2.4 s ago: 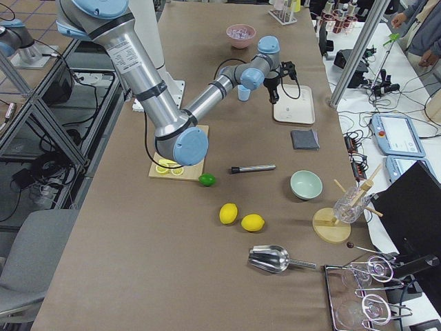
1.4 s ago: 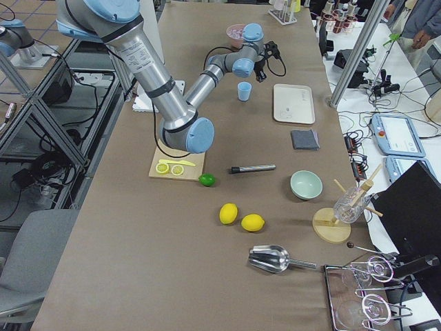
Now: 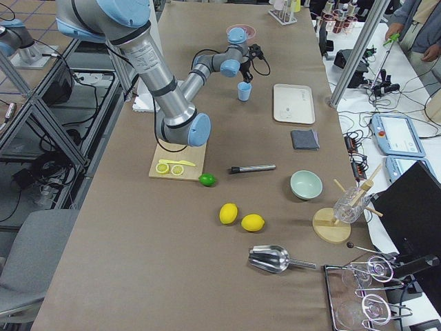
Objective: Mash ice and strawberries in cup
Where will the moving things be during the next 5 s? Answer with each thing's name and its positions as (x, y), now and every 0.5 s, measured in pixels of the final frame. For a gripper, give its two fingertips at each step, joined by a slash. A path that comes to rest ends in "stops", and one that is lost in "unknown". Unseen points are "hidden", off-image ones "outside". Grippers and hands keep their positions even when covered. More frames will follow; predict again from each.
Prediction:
robot's right gripper: (246, 79)/(248, 83) (244, 82)/(247, 86) (244, 80)/(249, 88) (253, 77)/(261, 89) (270, 86)/(276, 101) (279, 104)/(284, 122) (280, 121)/(284, 139) (278, 138)/(281, 155) (272, 146)/(276, 162) (265, 149)/(270, 165) (264, 154)/(270, 169)

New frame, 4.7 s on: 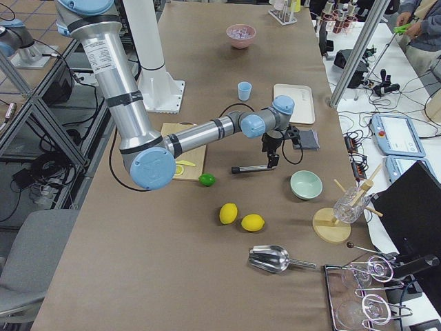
steel muddler with black tip: (253, 169) (253, 169) (253, 169) (253, 169) (253, 169) (254, 169) (254, 169) (259, 159) (266, 136) (274, 114) (279, 95)
robot's right gripper: (264, 152)/(269, 167) (264, 155)/(270, 169) (263, 158)/(269, 173) (261, 160)/(267, 174) (262, 161)/(267, 172) (262, 162)/(267, 173) (263, 165)/(265, 172) (269, 163)/(271, 167) (284, 141)/(286, 146) (287, 109)/(290, 113) (291, 85)/(293, 89)

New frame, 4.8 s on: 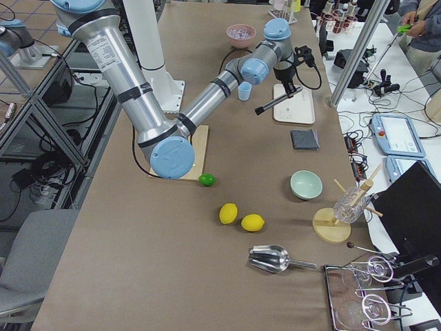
steel muddler with black tip: (278, 101) (280, 86) (282, 72) (277, 67) (272, 64) (267, 61) (263, 62) (259, 63) (256, 65) (254, 66) (251, 67)
robot's right gripper: (289, 94)/(291, 98) (292, 75)/(295, 79) (291, 62)/(294, 66) (286, 53)/(289, 57) (277, 49)/(280, 53) (272, 50)/(274, 54) (268, 53)/(270, 57) (264, 54)/(265, 58) (258, 57)/(260, 61) (256, 60)/(258, 64) (254, 59)/(256, 62)

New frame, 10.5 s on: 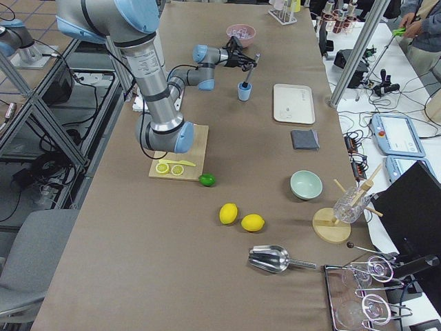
steel muddler with black tip: (251, 72) (261, 71) (270, 71) (278, 81) (282, 104) (277, 128) (268, 148) (257, 164) (252, 167) (247, 168) (248, 170)
robot's right gripper: (254, 62)/(256, 66) (264, 63)/(267, 67) (275, 61)/(277, 65) (288, 70)/(290, 75) (293, 96)/(294, 102) (289, 122)/(289, 127) (282, 146)/(282, 151) (270, 162)/(270, 167) (254, 172)/(254, 177) (255, 169)/(255, 174) (260, 167)/(260, 172)

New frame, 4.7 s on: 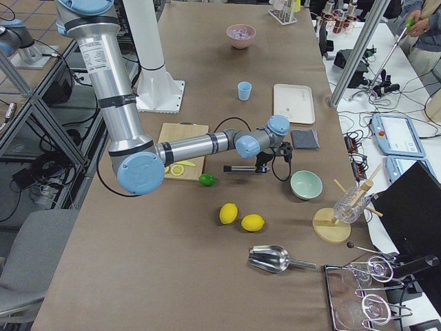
robot's left gripper: outside outside outside outside outside outside outside outside outside outside outside/(276, 1)
robot's right gripper: (257, 167)/(258, 172) (260, 167)/(261, 172) (262, 168)/(262, 173) (262, 165)/(263, 174) (269, 160)/(270, 176) (275, 158)/(277, 177) (266, 164)/(270, 184) (262, 184)/(267, 205) (254, 194)/(258, 216) (250, 194)/(254, 216) (248, 193)/(252, 216)

